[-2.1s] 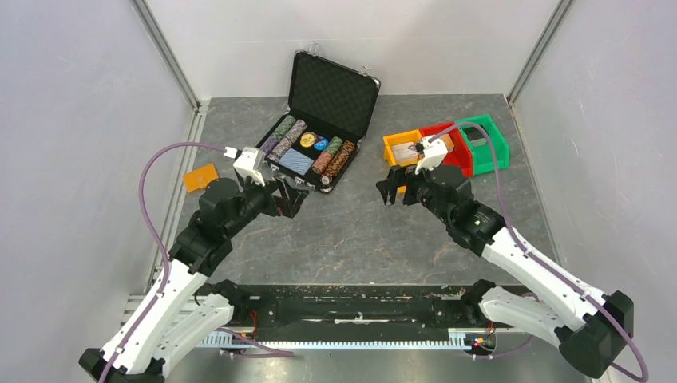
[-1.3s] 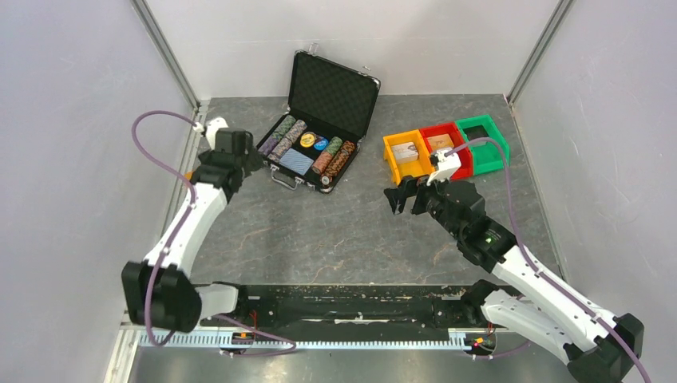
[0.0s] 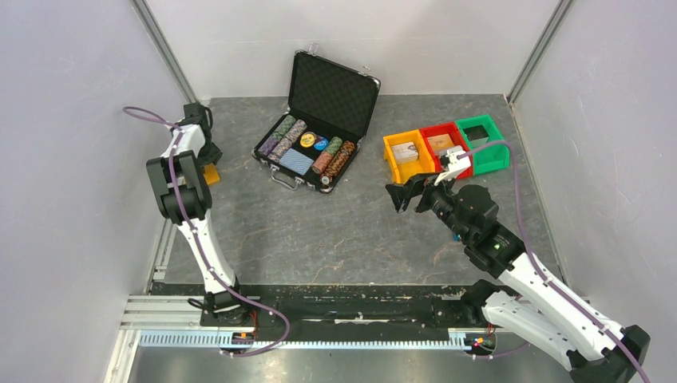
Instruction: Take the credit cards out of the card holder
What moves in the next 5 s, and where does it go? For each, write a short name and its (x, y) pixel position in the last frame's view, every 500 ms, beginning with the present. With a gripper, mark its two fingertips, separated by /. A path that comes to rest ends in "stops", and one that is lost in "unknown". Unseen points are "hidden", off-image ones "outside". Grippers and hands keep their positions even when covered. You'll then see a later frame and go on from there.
orange card holder: (201, 178) (204, 185) (209, 189) (215, 194) (226, 199) (265, 211) (312, 236) (315, 243) (322, 243) (344, 241) (344, 242)
robot's left gripper: (204, 172)/(214, 164) (211, 177)/(216, 173) (226, 189)/(234, 182) (199, 184)/(211, 175) (216, 198)/(227, 189) (252, 209)/(263, 201) (305, 236)/(316, 230) (289, 234)/(305, 228) (299, 248)/(313, 245) (340, 259)/(352, 255) (302, 221)/(320, 215)
robot's right gripper: (388, 183)/(415, 174) (387, 184)/(415, 175) (387, 185)/(415, 177) (389, 188)/(416, 180) (391, 190)/(419, 182) (395, 195)/(424, 188) (400, 201)/(429, 193) (396, 217)/(421, 213) (390, 225)/(410, 222) (390, 225)/(405, 223) (369, 238)/(378, 235)

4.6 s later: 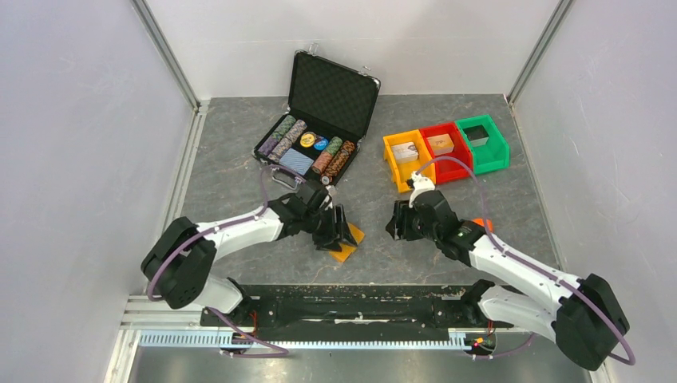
robot's left gripper: (341, 248)/(355, 243) (289, 216)/(312, 209) (264, 221)/(293, 214) (265, 221)/(294, 215) (285, 233)/(309, 227) (304, 243)/(323, 236) (316, 245)/(332, 238) (297, 232)/(316, 226) (293, 237)/(313, 230) (297, 240)/(316, 234) (308, 243)/(328, 236)
robot's right gripper: (387, 227)/(399, 226) (359, 240)/(368, 237) (335, 239)/(343, 235) (343, 244)/(352, 240) (348, 241)/(348, 241) (356, 245)/(356, 245) (355, 240)/(356, 239) (348, 242)/(357, 238) (349, 237)/(351, 237) (352, 241)/(352, 241) (355, 227)/(355, 227)

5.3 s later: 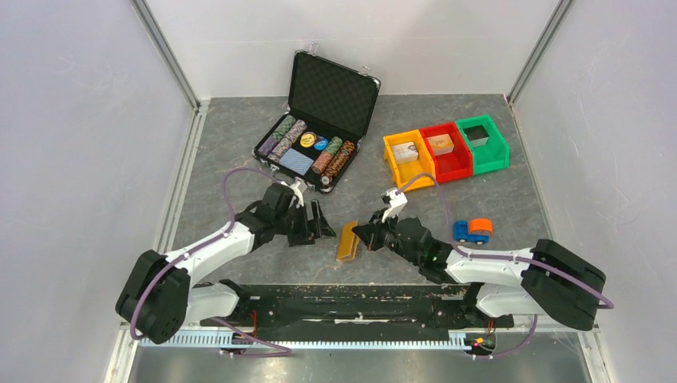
robot's left gripper: (315, 241)/(334, 235) (317, 242)/(336, 236) (317, 241)/(336, 235) (324, 236)/(341, 230) (327, 239)/(343, 232) (329, 241)/(344, 235) stops
robot's right gripper: (354, 227)/(354, 227) (350, 224)/(350, 224) (354, 226)/(354, 226) (353, 226)/(353, 226) (353, 229)/(353, 229) (352, 226)/(352, 226) (351, 225)/(351, 225) (369, 228)/(370, 228) (365, 219)/(374, 218) (349, 233)/(361, 230) (346, 240)/(359, 237)

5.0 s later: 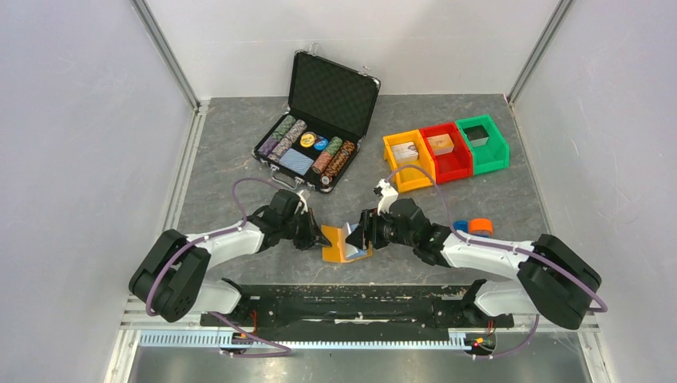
robot's left gripper: (330, 244)/(330, 244) (330, 243)/(330, 243) (329, 244)/(329, 244) (321, 247)/(329, 243) (311, 245)/(324, 235) (310, 247)/(324, 235) (316, 237)/(330, 227) (314, 239)/(330, 230) (320, 243)/(324, 240) (322, 243)/(322, 243) (322, 246)/(322, 246)
robot's right gripper: (346, 240)/(359, 236) (347, 245)/(360, 242) (345, 246)/(355, 243) (336, 238)/(341, 237) (334, 237)/(338, 236) (337, 239)/(342, 238) (342, 242)/(348, 240) (338, 248)/(343, 247) (339, 249)/(344, 247) (342, 241)/(353, 237) (349, 241)/(361, 238)

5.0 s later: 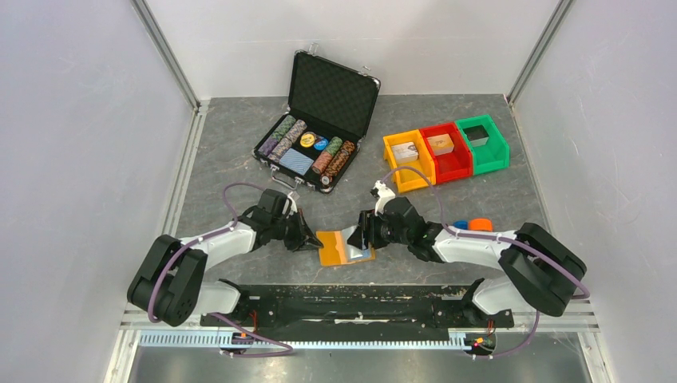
robot's left gripper: (322, 245)/(322, 245) (322, 246)/(322, 246) (322, 247)/(322, 247) (317, 249)/(329, 241) (317, 245)/(331, 235) (320, 246)/(333, 236) (320, 243)/(333, 233) (322, 242)/(331, 235) (325, 244)/(325, 243) stops
robot's right gripper: (349, 241)/(360, 238) (350, 243)/(360, 240) (342, 242)/(348, 240) (333, 254)/(339, 252) (333, 259)/(339, 256) (331, 258)/(338, 254) (327, 253)/(333, 249) (325, 254)/(330, 250) (333, 255)/(339, 250) (348, 244)/(357, 241) (352, 243)/(361, 240)

